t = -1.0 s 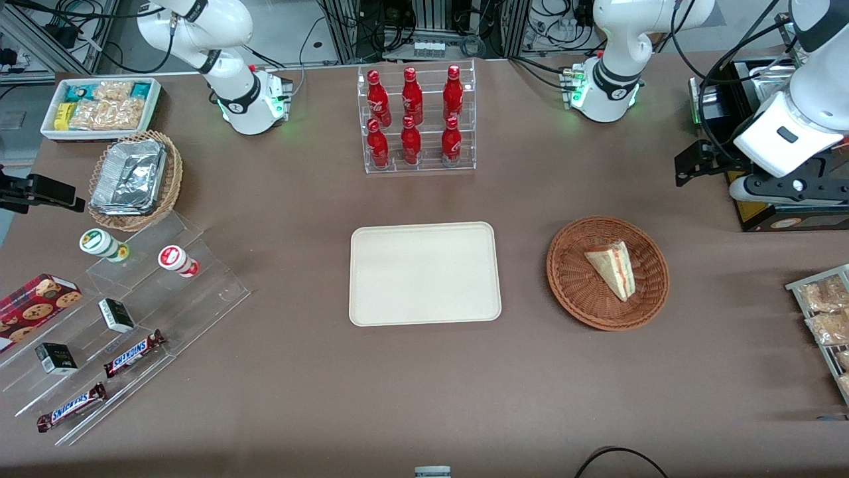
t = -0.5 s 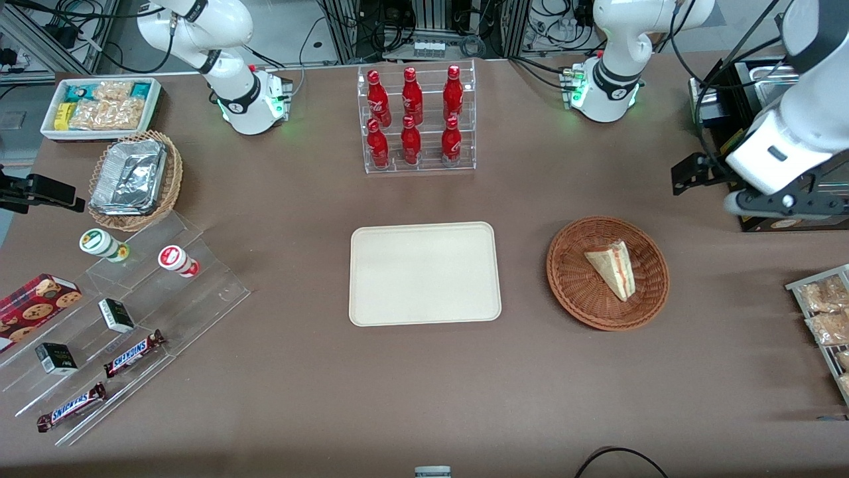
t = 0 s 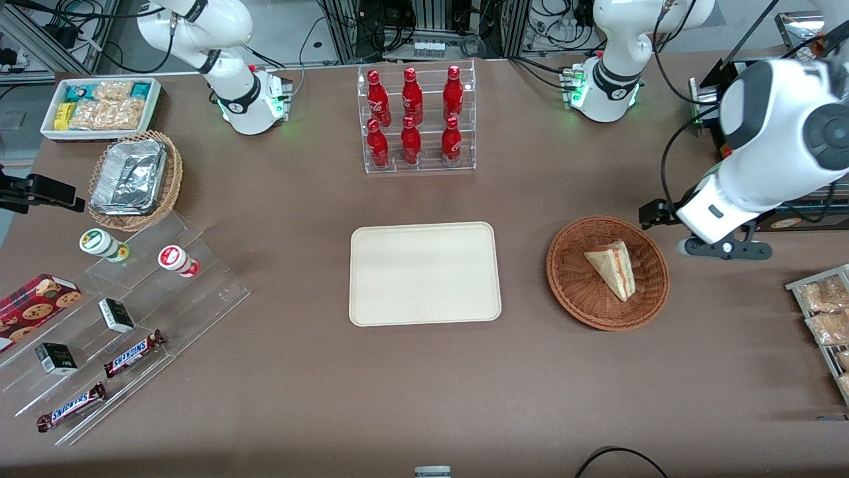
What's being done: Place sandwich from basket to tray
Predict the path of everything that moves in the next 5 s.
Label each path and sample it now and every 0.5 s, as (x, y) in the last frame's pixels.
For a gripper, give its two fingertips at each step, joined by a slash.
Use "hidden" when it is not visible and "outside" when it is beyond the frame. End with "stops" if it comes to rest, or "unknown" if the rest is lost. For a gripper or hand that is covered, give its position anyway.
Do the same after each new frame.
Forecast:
triangular sandwich: (613, 268) (613, 268) (613, 268) (613, 268) (613, 268) (613, 268) (615, 269) (597, 278) (528, 287) (465, 282) (431, 276)
gripper: (646, 225)/(692, 228) (626, 242)/(667, 244) (619, 251)/(655, 241) (609, 261)/(638, 241) (605, 262)/(632, 242) (602, 264)/(625, 247) (611, 258)/(620, 251) (600, 263)/(606, 260) (524, 267)/(530, 265) (461, 262)/(467, 260) (427, 260)/(433, 259)

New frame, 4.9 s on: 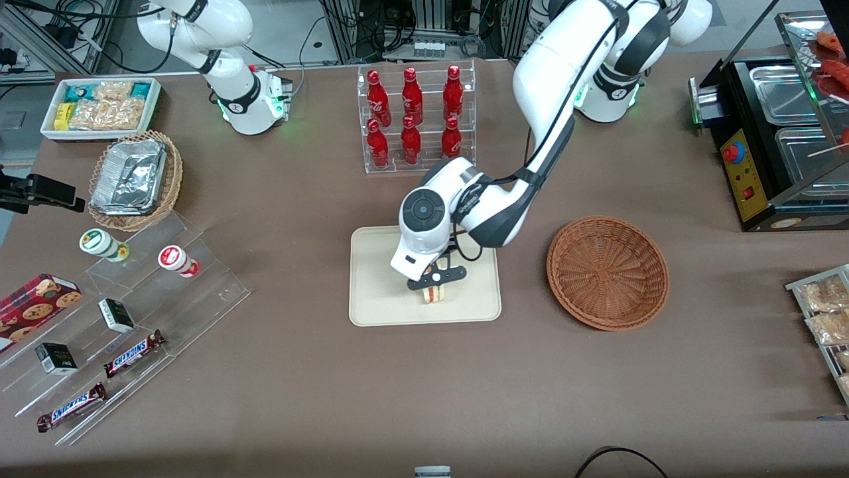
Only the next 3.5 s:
gripper: (429, 260)/(434, 258) (426, 262)/(431, 260) (408, 264)/(434, 256) (418, 262)/(457, 251) (507, 282)/(550, 273) (588, 271)/(634, 267) (661, 226)/(712, 226) (717, 204)/(771, 201)

